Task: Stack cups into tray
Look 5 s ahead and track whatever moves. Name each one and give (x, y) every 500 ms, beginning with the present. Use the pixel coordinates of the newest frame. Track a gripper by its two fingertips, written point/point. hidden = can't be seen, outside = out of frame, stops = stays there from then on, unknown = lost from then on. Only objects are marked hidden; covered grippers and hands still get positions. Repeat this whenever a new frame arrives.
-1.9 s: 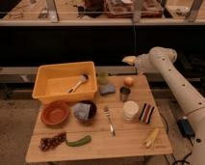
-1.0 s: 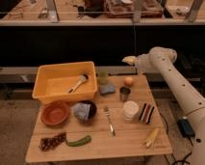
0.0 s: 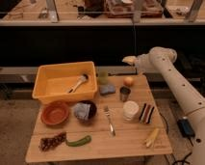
robot's right gripper: (136, 74)/(123, 61) (136, 74)/(123, 61) (135, 74)/(122, 62) (125, 73)/(110, 63) (121, 73)/(106, 65) (119, 75)/(104, 67) (118, 77)/(102, 69) (117, 77)/(101, 70) (116, 78)/(101, 71) (116, 79)/(101, 72) (117, 80)/(101, 73)

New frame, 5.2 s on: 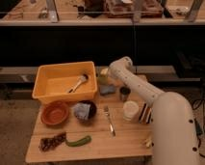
green plastic cup: (102, 78) (102, 78) (103, 78) (105, 78) (108, 75) (111, 71) (125, 59) (135, 58) (138, 61) (139, 62) (144, 69)
robot's right gripper: (117, 80)/(101, 74) (115, 81)/(102, 76) (111, 80)/(107, 78) (112, 79)/(108, 78) (113, 79)/(108, 77) (119, 72)/(115, 70) (134, 60)/(129, 57) (147, 62)/(142, 59) (147, 63)/(143, 60) (147, 63)/(143, 60) (154, 71)/(150, 68)

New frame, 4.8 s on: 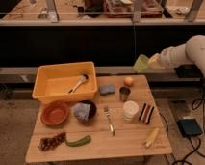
green plastic cup: (142, 64) (149, 76) (143, 88) (137, 100) (132, 103) (132, 102) (133, 102) (135, 101) (135, 103) (133, 107) (132, 109)
robot's right gripper: (152, 67)/(147, 64) (159, 78)/(154, 76) (162, 92)/(156, 91) (148, 102)/(143, 101) (142, 101)/(137, 101) (140, 101)/(135, 100) (143, 101)/(137, 100) (149, 101)/(135, 98) (152, 102)/(135, 98) stops

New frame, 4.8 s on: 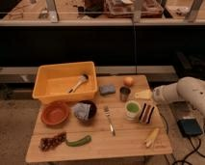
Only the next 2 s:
robot's right gripper: (151, 102)/(134, 97) (149, 94)/(132, 92) (143, 86)/(127, 83) (138, 88)/(122, 85) (137, 90)/(121, 87)

